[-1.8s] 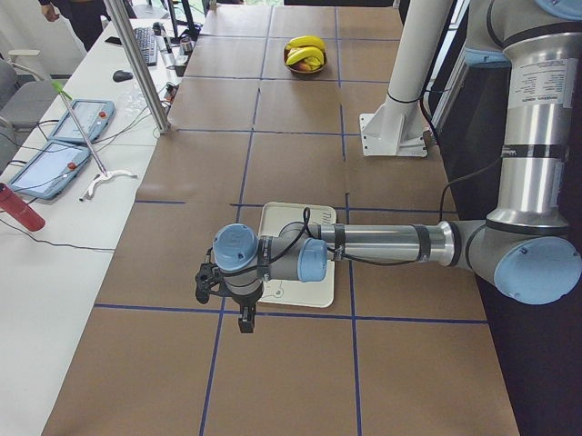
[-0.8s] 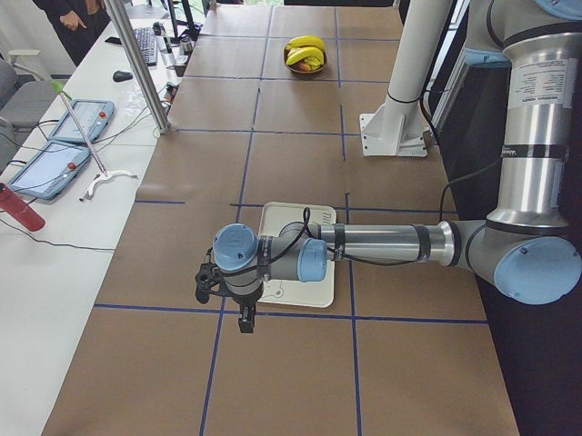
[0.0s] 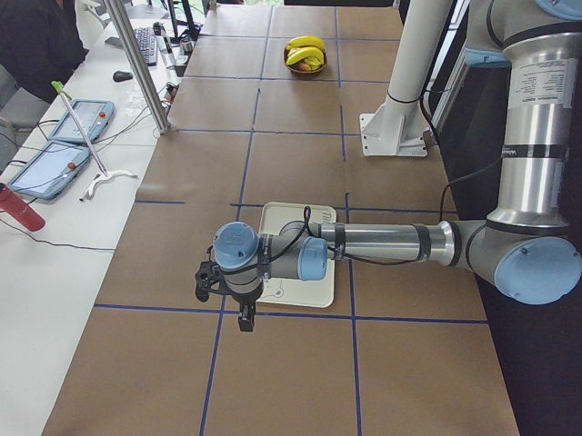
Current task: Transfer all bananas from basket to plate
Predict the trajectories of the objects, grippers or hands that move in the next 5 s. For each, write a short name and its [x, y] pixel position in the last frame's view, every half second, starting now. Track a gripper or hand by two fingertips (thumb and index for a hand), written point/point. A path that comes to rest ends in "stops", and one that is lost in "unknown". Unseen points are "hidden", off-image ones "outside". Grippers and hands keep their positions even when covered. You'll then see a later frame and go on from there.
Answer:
thick yellow banana: [306, 43] [306, 43] [306, 43] [306, 43] [306, 43] [306, 43] [308, 37] [310, 30] [312, 22] [298, 27] [282, 35]
human hand on the left: outside outside [83, 53]/[85, 61] [111, 50]/[119, 56] stops
human hand on the right: outside outside [81, 48]/[88, 56] [99, 51]/[108, 54] [101, 50]/[111, 53] [104, 49]/[114, 52] stops
robot's left gripper: [251, 323]/[254, 290] [251, 323]/[254, 289] [252, 322]/[255, 288] [251, 319]/[255, 286] [250, 317]/[254, 283] [249, 315]/[254, 282] [249, 314]/[254, 281] [248, 311]/[253, 278] [249, 302]/[254, 269] [248, 300]/[253, 267] [230, 267]/[237, 236]
robot's right gripper: outside [283, 13]/[283, 6] [288, 28]/[289, 18] [297, 38]/[299, 28] [300, 43]/[301, 32] [302, 44]/[302, 34] [304, 47]/[304, 37] [304, 45]/[304, 39] [307, 27]/[307, 21] [297, 14]/[297, 9] [269, 18]/[270, 16]

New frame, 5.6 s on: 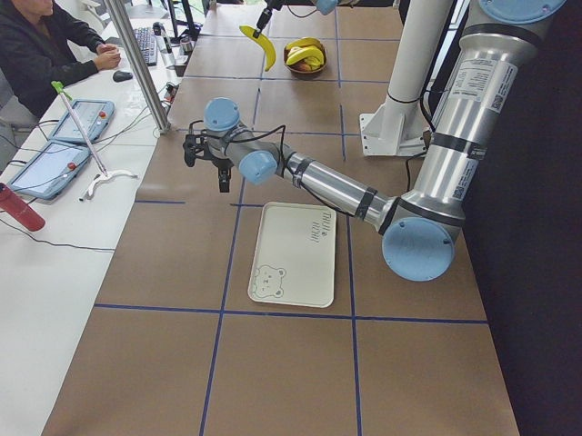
thick yellow banana: [262, 45] [260, 47] [257, 49] [256, 52] [256, 56] [257, 60] [256, 64] [251, 67] [246, 70] [244, 83] [246, 121]
robot's left gripper: [226, 192]/[227, 166] [240, 148]/[229, 126] [261, 120]/[242, 105] [279, 102]/[258, 92] [279, 95]/[258, 86] [277, 88]/[256, 79] [277, 83]/[257, 76] [269, 81]/[258, 78] [263, 81]/[252, 79] [254, 98]/[244, 93] [256, 131]/[247, 123]
robot's right gripper: [256, 37]/[257, 36] [257, 47]/[259, 48] [255, 49]/[257, 49] [255, 50]/[256, 49] [258, 53]/[259, 53] [259, 55]/[260, 55] [258, 55]/[259, 55] [259, 54]/[260, 54] [262, 50]/[263, 50] [272, 41]/[271, 42] [275, 40]/[272, 39]

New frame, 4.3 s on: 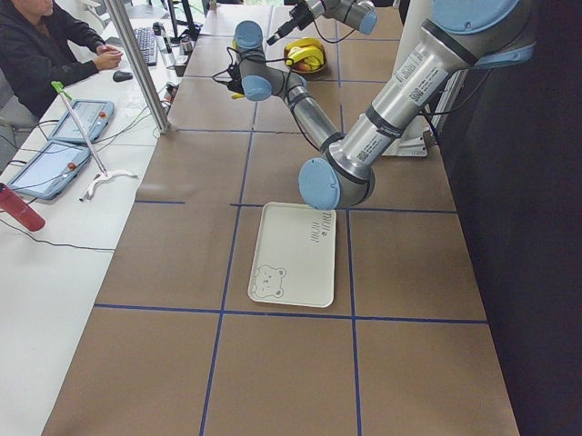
thick yellow banana: [243, 72] [245, 110] [248, 148] [260, 198] [272, 248] [282, 275] [291, 281] stops
robot's left gripper: [255, 89]/[244, 85] [257, 122]/[248, 115] [253, 167]/[246, 157] [259, 233]/[255, 222] [265, 276]/[263, 265] [275, 294]/[274, 283] [281, 297]/[281, 280] [288, 273]/[288, 249] [281, 227]/[280, 205] [278, 209]/[277, 188] [278, 206]/[277, 184]
robot's right gripper: [269, 44]/[268, 44] [276, 39]/[273, 39] [275, 38]/[272, 32] [277, 35]/[274, 24] [280, 35]/[277, 24] [280, 35]/[278, 25] [280, 34]/[278, 24] [281, 32]/[278, 22] [290, 37]/[287, 26] [296, 50]/[294, 39] [303, 59]/[299, 47]

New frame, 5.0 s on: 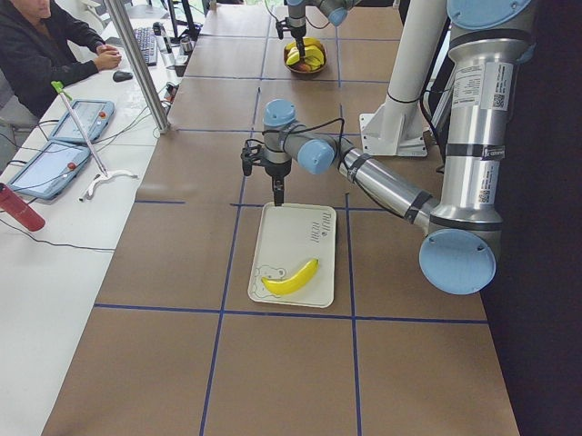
slender yellow banana: [305, 54] [305, 54] [304, 53] [301, 50] [292, 45] [277, 35] [258, 23] [260, 27] [263, 32] [265, 36] [265, 38]
robot's left gripper: [278, 205]/[277, 184] [278, 204]/[277, 182] [278, 204]/[277, 182] [279, 202]/[277, 181] [278, 194]/[275, 173] [281, 162]/[272, 141] [287, 122]/[270, 106] [282, 98]/[260, 87] [277, 83]/[254, 76] [276, 71]/[253, 68] [285, 61]/[262, 59]
robot's right gripper: [303, 60]/[300, 47] [306, 60]/[302, 48] [305, 57]/[303, 51] [305, 50]/[302, 43] [295, 42]/[294, 36] [275, 39]/[276, 35] [255, 22]/[257, 20] [254, 25]/[256, 22] [261, 34]/[262, 31] stops

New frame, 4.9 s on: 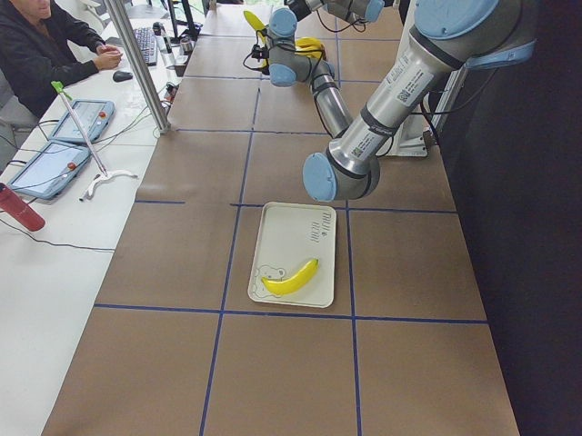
slender yellow banana: [266, 38] [264, 37] [265, 35] [264, 35] [254, 44] [259, 79] [268, 122] [274, 173] [279, 213] [284, 237] [287, 251]
robot's left gripper: [283, 63]/[260, 60] [288, 57]/[265, 54] [282, 58]/[268, 57] [279, 57]/[270, 56] [267, 65]/[258, 64] [266, 95]/[258, 92] [268, 133]/[261, 126] [270, 186]/[266, 178] [275, 229]/[273, 220] [268, 256]/[268, 248] [267, 268]/[268, 260]
robot's right gripper: [262, 35]/[263, 32] [262, 34]/[263, 32] [262, 34]/[263, 31] [265, 34]/[267, 29] [278, 24]/[278, 22] [295, 23]/[294, 20] [295, 26]/[295, 17] [295, 29]/[295, 19] [294, 32]/[294, 22] stops

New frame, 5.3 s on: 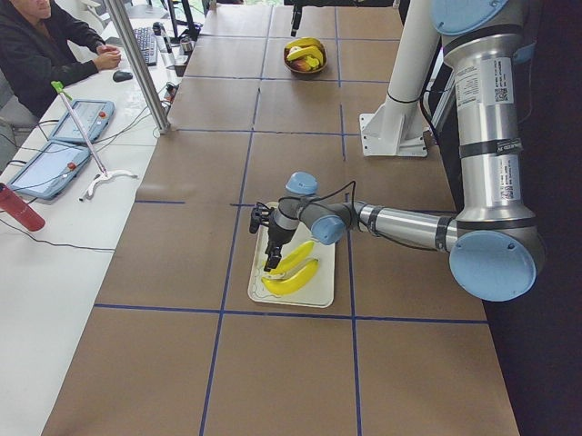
curved yellow banana: [305, 53] [305, 53] [305, 53] [305, 53] [305, 53] [304, 50] [304, 46] [304, 42] [280, 36] [265, 36] [268, 45]
robot's left gripper: [267, 270]/[268, 255] [269, 260]/[271, 239] [278, 233]/[281, 214] [280, 223]/[282, 205] [281, 220]/[283, 201] [281, 218]/[283, 199] [281, 218]/[283, 199] [281, 217]/[283, 198] [284, 192]/[282, 172] [287, 144]/[275, 125] [291, 107]/[270, 94]
robot's right gripper: [294, 36]/[295, 25] [298, 34]/[297, 22] [298, 35]/[295, 23] [296, 45]/[294, 35] [300, 53]/[298, 43] [303, 56]/[300, 47] [303, 56]/[301, 51] [299, 43]/[298, 39] [274, 28]/[274, 25] [255, 32]/[257, 30] [260, 42]/[262, 43]

